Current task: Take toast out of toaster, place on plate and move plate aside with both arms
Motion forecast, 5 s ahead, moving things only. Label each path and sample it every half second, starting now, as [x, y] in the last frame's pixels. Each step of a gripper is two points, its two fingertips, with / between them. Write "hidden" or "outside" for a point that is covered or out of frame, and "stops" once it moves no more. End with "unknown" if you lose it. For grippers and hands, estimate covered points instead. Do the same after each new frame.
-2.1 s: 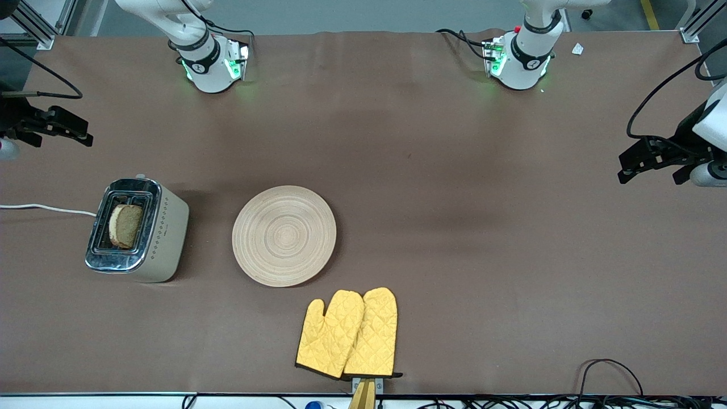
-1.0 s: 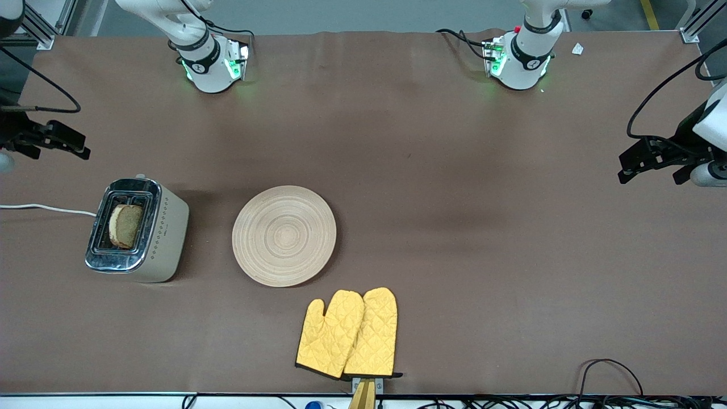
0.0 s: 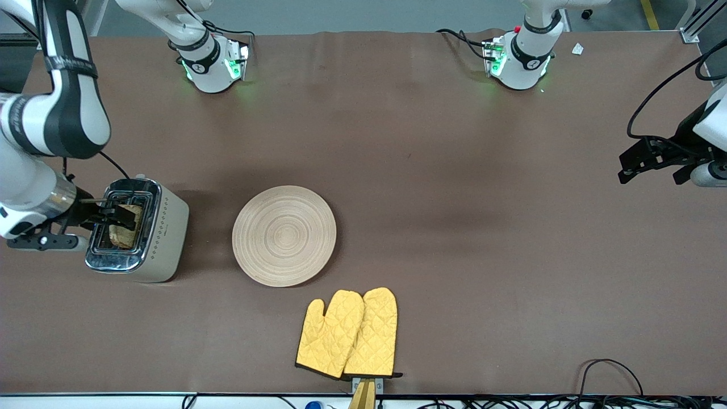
slice of toast: [128, 227] [128, 227] [128, 227] [127, 227] [119, 214] [159, 201] [219, 214] [272, 222] [285, 225] [274, 228] [267, 230]
robot's right gripper: [94, 227]/[132, 227] [90, 229]/[127, 227] [106, 222]/[133, 220] [120, 221]/[124, 220] [91, 198]/[97, 197] [147, 190]/[153, 189] [209, 209]/[214, 209] [264, 211]/[269, 211] [279, 217]/[282, 217] [262, 220]/[266, 220] [250, 221]/[254, 221]

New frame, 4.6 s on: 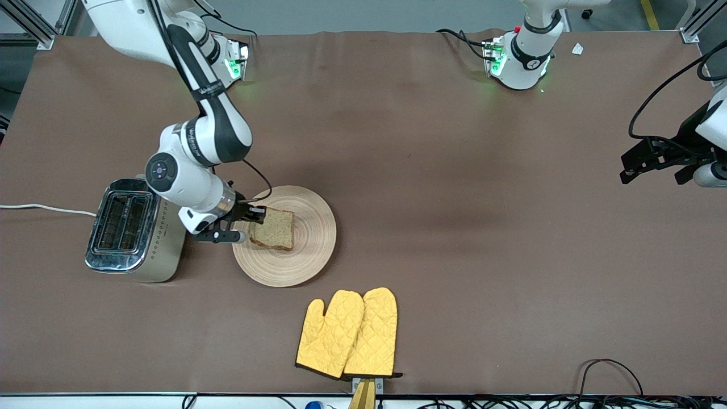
slice of toast: [271, 228] [266, 230] [264, 231] [265, 232] [265, 232] [265, 232] [265, 232] [264, 232] [263, 233] [270, 233] [337, 234]
round wooden plate: [284, 236] [284, 236] [284, 236] [284, 236] [284, 236] [284, 236] [284, 236] [283, 237] [282, 237] [289, 238] [357, 241]
robot's left gripper: [624, 180]/[675, 180] [620, 178]/[672, 179] [616, 175]/[668, 177] [594, 180]/[639, 183] [502, 206]/[531, 209] [405, 228]/[429, 228] [344, 240]/[366, 238] [322, 237]/[344, 236] [314, 230]/[331, 232] [318, 233]/[321, 234] [363, 253]/[365, 253]
robot's right gripper: [257, 220]/[261, 220] [250, 222]/[254, 222] [237, 224]/[251, 224] [214, 224]/[242, 224] [160, 206]/[191, 206] [72, 168]/[111, 168] [29, 145]/[75, 146] stops

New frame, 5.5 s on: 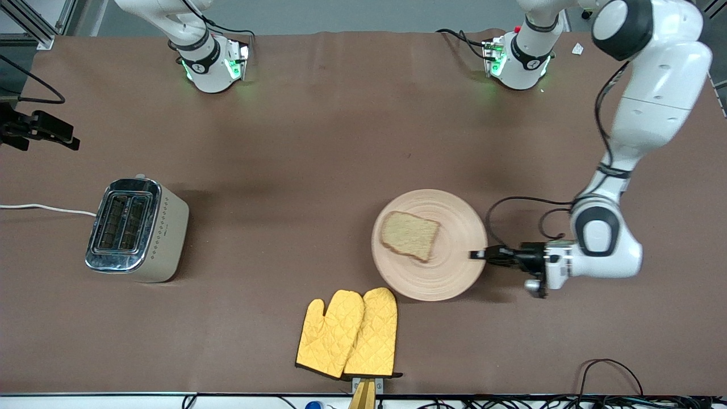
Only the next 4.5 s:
slice of toast: [410, 235] [443, 235] [476, 234] [491, 234] stops
round wooden plate: [429, 244] [463, 243] [496, 241] [511, 241] stops
robot's left gripper: [471, 255]/[472, 256] [542, 250]/[543, 252] [551, 249]/[552, 250] [561, 247]/[567, 255] [607, 243]/[633, 260] [600, 212]/[642, 218] [621, 173]/[671, 177] [635, 168]/[687, 173] [627, 151]/[681, 156] [632, 146]/[687, 150]
robot's right gripper: [30, 146]/[77, 146] [30, 146]/[77, 146] [30, 145]/[77, 145] [30, 145]/[77, 145] [29, 145]/[76, 145] [29, 145]/[76, 145] [28, 145]/[74, 145] [10, 143]/[60, 143] [7, 135]/[57, 137] [6, 135]/[56, 137]

